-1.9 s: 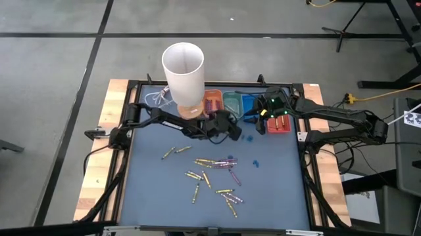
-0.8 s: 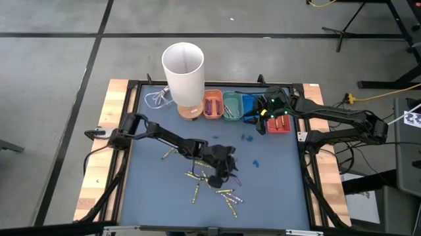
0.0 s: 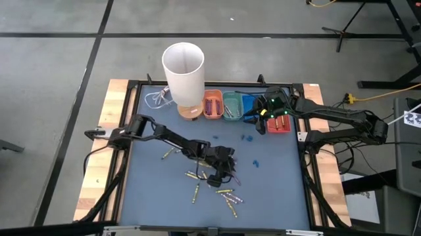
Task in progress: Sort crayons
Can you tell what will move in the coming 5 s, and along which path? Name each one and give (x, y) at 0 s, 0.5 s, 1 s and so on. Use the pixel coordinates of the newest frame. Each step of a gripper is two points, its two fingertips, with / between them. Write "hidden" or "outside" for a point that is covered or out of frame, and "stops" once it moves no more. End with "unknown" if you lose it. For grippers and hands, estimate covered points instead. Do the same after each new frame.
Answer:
purple crayon: (235, 178) (236, 177) (236, 176) (236, 173) hidden (210, 107) hidden hidden (214, 107) stops
robot's left gripper: (235, 173)/(234, 177) (233, 174)/(231, 178) (232, 175)/(232, 176) (235, 171)/(235, 171) (229, 142)/(229, 143) (216, 115)/(216, 115) (214, 109)/(214, 109) (212, 108)/(216, 109) (220, 134)/(222, 137) (205, 148)/(206, 151) (190, 147)/(191, 150)

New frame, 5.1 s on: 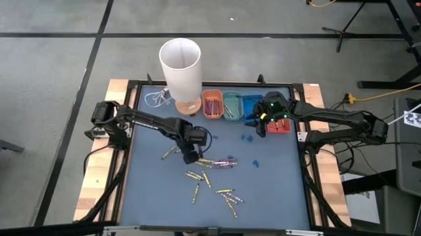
yellow crayon: (183, 149) (183, 149) (183, 149) (183, 149) (183, 150) hidden hidden hidden (234, 112) stops
robot's left gripper: (188, 146)/(190, 149) (183, 147)/(184, 151) (184, 149)/(185, 152) (185, 147)/(186, 150) (187, 148)/(188, 151) (195, 150)/(195, 150) (217, 144)/(217, 144) (232, 119)/(233, 119) (234, 113)/(234, 113) stops
robot's right gripper: (245, 125)/(246, 120) (244, 123)/(245, 118) (244, 123)/(245, 118) (244, 120)/(245, 115) (243, 118)/(244, 113) (242, 117)/(243, 112) (242, 117)/(243, 112) (241, 125)/(240, 120) (236, 122)/(235, 117) (231, 120)/(232, 114) (231, 118)/(231, 112)

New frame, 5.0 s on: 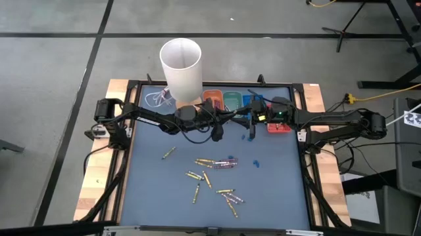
yellow crayon: (234, 113) (234, 113) (234, 113) (234, 113) (235, 114) (235, 114) (235, 114) (234, 113) (234, 114) (242, 113) (255, 112)
robot's right gripper: (231, 118)/(231, 112) (228, 119)/(228, 113) (228, 120)/(228, 117) (228, 122)/(228, 118) (228, 124)/(228, 120) (229, 122)/(230, 117) (230, 124)/(230, 117) (227, 126)/(227, 119) (227, 123)/(227, 121) (230, 124)/(230, 123) (254, 114)/(254, 113)

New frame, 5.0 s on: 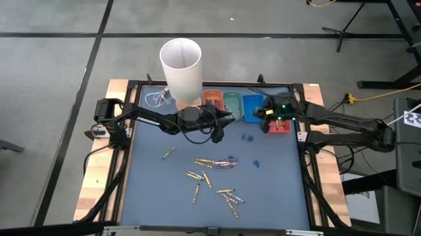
yellow crayon: (255, 112) hidden hidden (278, 125) stops
yellow crayon: (203, 164) (203, 164) (203, 164) (203, 164) (203, 164) (203, 164) (203, 164) (203, 164) hidden hidden (249, 112)
robot's left gripper: (233, 114)/(235, 119) (232, 117)/(234, 121) (232, 119)/(233, 124) (222, 145)/(223, 150) (211, 160)/(210, 165) (208, 165)/(207, 170) (208, 164)/(207, 169) (209, 166)/(209, 166) (216, 168)/(216, 168) (241, 133)/(241, 133) (259, 115)/(259, 115)
robot's right gripper: (254, 114)/(254, 113) (274, 115)/(275, 114) (273, 115)/(277, 112) (273, 115)/(277, 112) (273, 115)/(277, 112) (273, 115)/(277, 112) (273, 115)/(277, 112) (273, 115)/(277, 112) (273, 115)/(277, 112) (270, 111)/(274, 109) (268, 109)/(272, 107)

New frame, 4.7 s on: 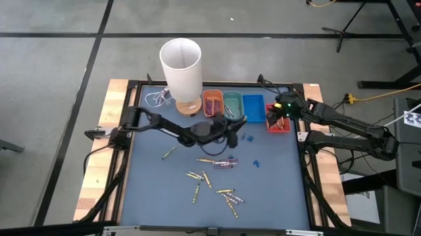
yellow crayon: (244, 119) (252, 108) hidden hidden hidden hidden (251, 114) stops
robot's left gripper: (245, 121)/(245, 121) (257, 107)/(258, 108) (255, 102)/(255, 102) (252, 101)/(255, 102) (260, 111)/(262, 115) (248, 128)/(249, 133) (191, 142)/(193, 146) (169, 152)/(170, 157) (165, 153)/(168, 156) (167, 155)/(169, 157) (170, 156)/(171, 156)

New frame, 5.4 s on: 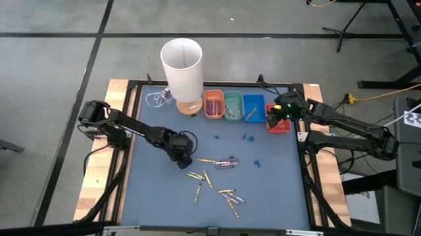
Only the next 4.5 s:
yellow crayon: hidden hidden (218, 139) (220, 134) (220, 134) (220, 134) (220, 134) (220, 134) (220, 134) (229, 125)
robot's left gripper: (181, 157)/(182, 157) (204, 152)/(204, 153) (220, 140)/(220, 140) (222, 134)/(222, 134) stops
robot's right gripper: (268, 113)/(271, 110) (257, 111)/(259, 108) (250, 111)/(250, 108) (233, 126)/(233, 121) (223, 134)/(223, 129) (221, 132)/(221, 126) (219, 134)/(218, 129) (216, 135)/(216, 130) (216, 133)/(216, 133) (223, 125)/(223, 125)

